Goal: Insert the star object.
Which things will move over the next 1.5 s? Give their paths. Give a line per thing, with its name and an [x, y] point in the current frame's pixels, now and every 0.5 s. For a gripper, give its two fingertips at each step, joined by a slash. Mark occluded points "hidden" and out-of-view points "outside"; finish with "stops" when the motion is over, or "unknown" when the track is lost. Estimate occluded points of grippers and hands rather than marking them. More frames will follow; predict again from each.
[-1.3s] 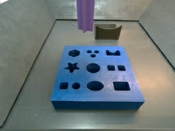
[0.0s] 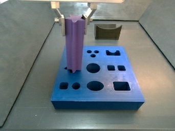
purple star peg: [75, 44] [70, 44] [70, 44] [71, 53]
robot gripper: [64, 36]/[85, 34] [59, 36]/[80, 34] [60, 36]/[80, 34] [61, 48]/[80, 45]

